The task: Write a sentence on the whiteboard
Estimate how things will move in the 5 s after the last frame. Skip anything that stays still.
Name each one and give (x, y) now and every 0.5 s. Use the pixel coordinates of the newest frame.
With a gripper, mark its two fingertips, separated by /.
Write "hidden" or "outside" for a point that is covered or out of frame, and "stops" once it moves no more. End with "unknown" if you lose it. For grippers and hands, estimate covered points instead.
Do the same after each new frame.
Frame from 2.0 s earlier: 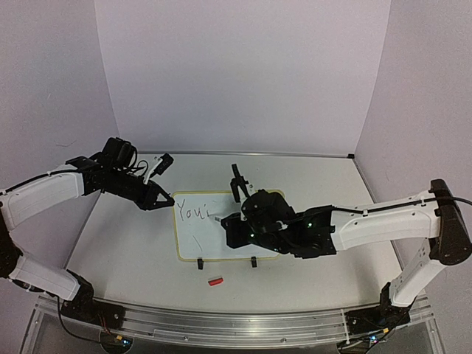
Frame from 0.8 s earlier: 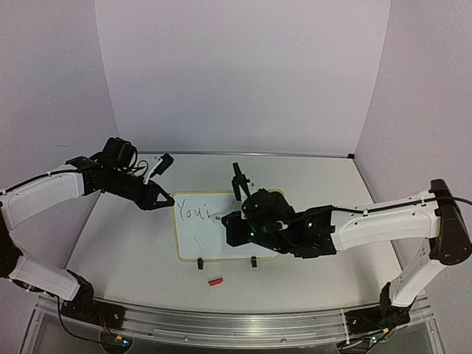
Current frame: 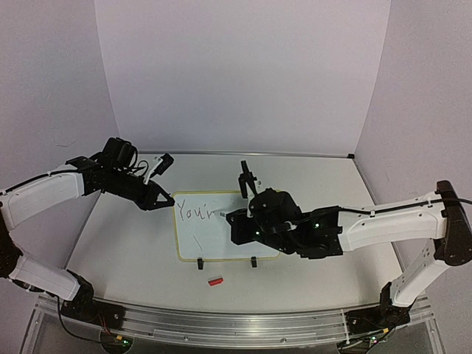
white marker pen: (226, 216) (230, 215) (230, 217) (233, 215) (232, 215) (231, 216) (230, 218) (230, 221) (235, 222) (245, 214) (253, 210)
right gripper: (226, 219)/(227, 215) (231, 218)/(231, 214) (230, 220)/(231, 216) (234, 218)/(234, 213) (233, 218)/(234, 213) (231, 219)/(232, 214) (230, 221)/(231, 216) (231, 224)/(232, 220) (236, 224)/(237, 220) (246, 217)/(246, 212) (254, 213)/(255, 208)

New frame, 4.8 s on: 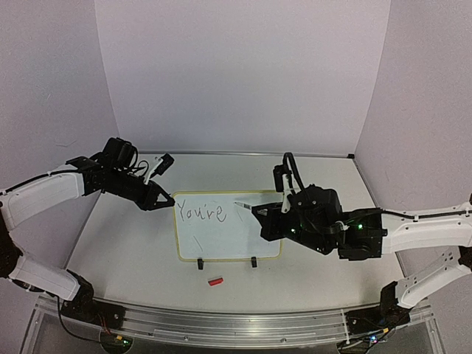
white marker pen: (251, 209) (255, 212) (254, 214) (255, 215) (252, 215) (253, 216) (254, 216) (254, 216) (255, 219) (257, 219) (259, 213)
right gripper: (252, 212)/(253, 206) (256, 215)/(256, 210) (255, 217)/(256, 212) (256, 218)/(257, 214) (253, 218)/(254, 214) (254, 219)/(254, 214) (255, 219)/(256, 214) (255, 219)/(255, 214) (255, 222)/(256, 218) (257, 222)/(258, 217) (260, 216)/(260, 212)

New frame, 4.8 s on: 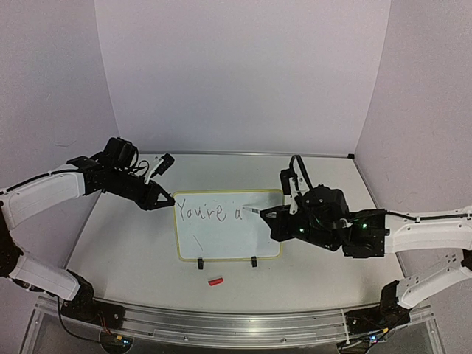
white marker pen: (260, 212) (258, 215) (256, 213) (256, 214) (256, 216) (259, 210) (261, 214) (261, 217) (264, 214) (267, 215) (268, 218)
right gripper: (260, 215)/(261, 211) (258, 218)/(259, 213) (256, 216)/(257, 212) (256, 217)/(257, 213) (256, 219)/(257, 214) (260, 213)/(261, 209) (262, 217)/(262, 212) (262, 219)/(263, 215) (264, 217)/(265, 212) (267, 218)/(268, 213) (268, 221)/(269, 217)

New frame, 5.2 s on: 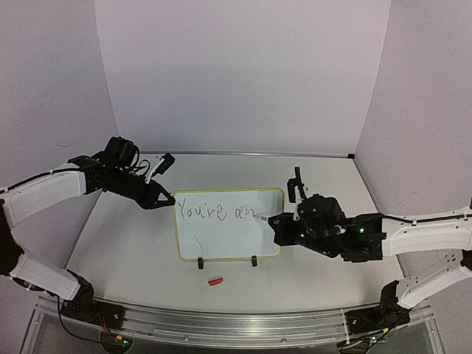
white marker pen: (268, 219) (272, 216) (273, 215) (270, 219) (271, 219) (273, 212) (273, 216) (276, 218) (280, 215) stops
right gripper: (268, 222)/(269, 218) (272, 219)/(273, 215) (273, 218)/(274, 214) (270, 221)/(271, 217) (271, 222)/(271, 218) (274, 215)/(275, 210) (274, 218)/(274, 214) (276, 221)/(277, 216) (280, 218)/(281, 213) stops

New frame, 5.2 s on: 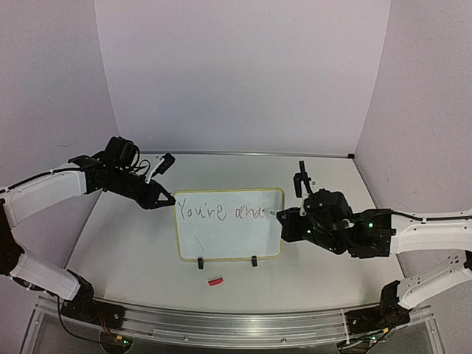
white marker pen: (277, 214) (281, 211) (278, 217) (279, 219) (284, 214) (284, 214) (283, 214) (283, 215) (283, 218) (285, 214) (286, 210)
right gripper: (277, 217)/(277, 212) (281, 214)/(282, 209) (278, 219)/(279, 215) (279, 221)/(280, 217) (284, 217)/(285, 213) (283, 217)/(284, 212) (283, 216)/(284, 212) (283, 218)/(284, 213) (283, 221)/(284, 217) (285, 217)/(286, 213) (286, 213)/(286, 208)

